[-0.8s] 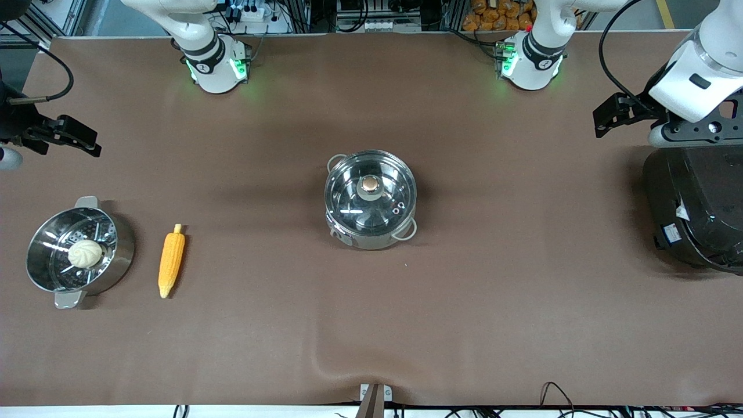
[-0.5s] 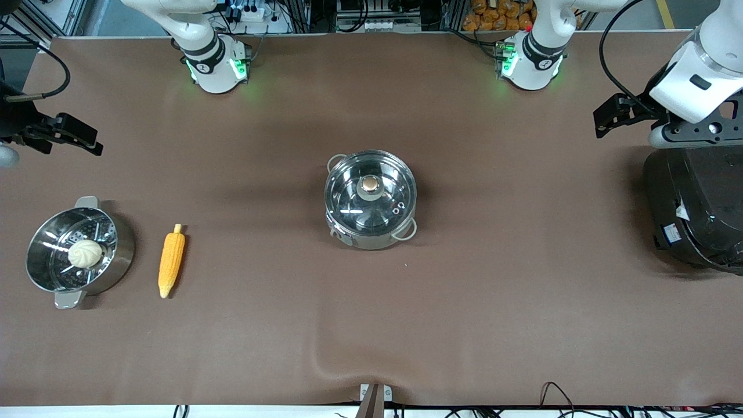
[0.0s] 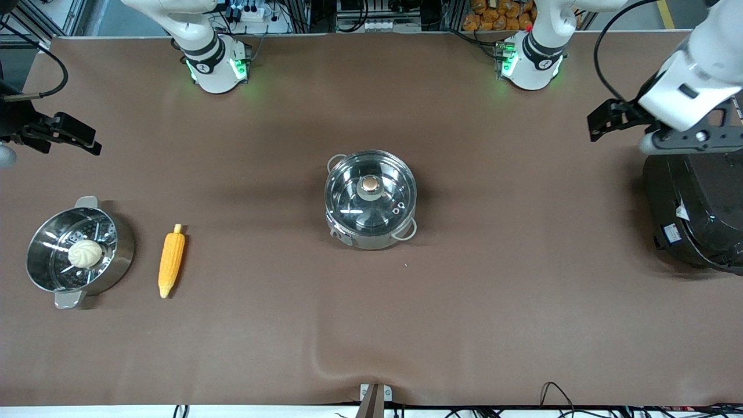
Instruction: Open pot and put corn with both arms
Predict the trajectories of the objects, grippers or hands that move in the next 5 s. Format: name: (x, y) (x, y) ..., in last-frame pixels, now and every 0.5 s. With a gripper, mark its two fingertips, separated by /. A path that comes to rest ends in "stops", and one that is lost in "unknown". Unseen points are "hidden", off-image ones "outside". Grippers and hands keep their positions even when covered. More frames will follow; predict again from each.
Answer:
yellow corn cob: (171, 261) (171, 261) (171, 261) (171, 261) (171, 261) (171, 261) (171, 261) (170, 262) (174, 267) (262, 254) (346, 230)
glass pot lid: (370, 192) (370, 192) (370, 192) (370, 192) (370, 192) (370, 192) (370, 192) (378, 194) (434, 203) (499, 219) (507, 232)
robot's left gripper: (593, 138)/(644, 136) (475, 166)/(519, 163) (384, 171)/(421, 158) (351, 184)/(383, 170) (353, 190)/(382, 177) (357, 191)/(379, 181) (360, 190)/(376, 183) (360, 192)/(377, 184) (425, 194)/(445, 189) (502, 216)/(522, 213) (502, 229)/(519, 226)
robot's right gripper: (52, 149)/(98, 151) (46, 177)/(89, 175) (96, 230)/(131, 229) (132, 266)/(163, 266) (148, 261)/(178, 261) (155, 260)/(185, 259) (159, 260)/(185, 259) (163, 261)/(177, 259) (165, 266)/(179, 262) (252, 253)/(266, 245) (336, 231)/(347, 220)

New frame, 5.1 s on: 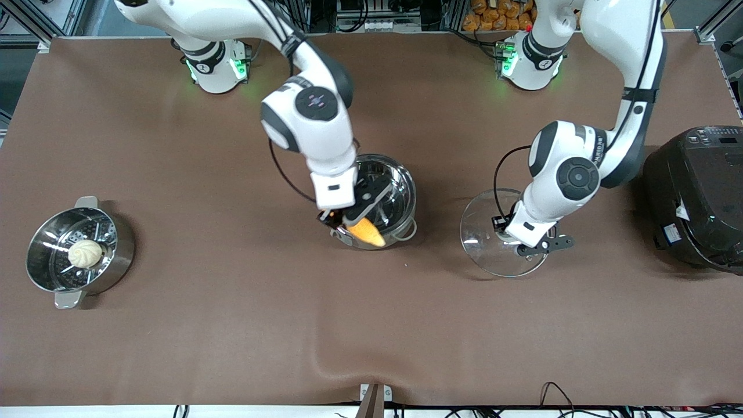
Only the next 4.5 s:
yellow corn cob: (359, 226) (376, 204) (376, 198) (371, 196) (368, 199) stops
robot's left gripper: (500, 230)/(517, 226) (508, 228)/(524, 225) (506, 224)/(522, 221) (505, 224)/(524, 221) (504, 233)/(536, 227) (526, 224)/(564, 217) (564, 194)/(609, 187) (610, 167)/(660, 160) (640, 152)/(691, 146) (631, 144)/(682, 138)
robot's right gripper: (344, 227)/(355, 216) (369, 202)/(379, 193) (364, 204)/(373, 195) (358, 196)/(373, 186) (338, 195)/(369, 180) (261, 215)/(299, 205) (166, 217)/(209, 210) (86, 170)/(134, 170) (32, 152)/(80, 151) (40, 153)/(87, 152)

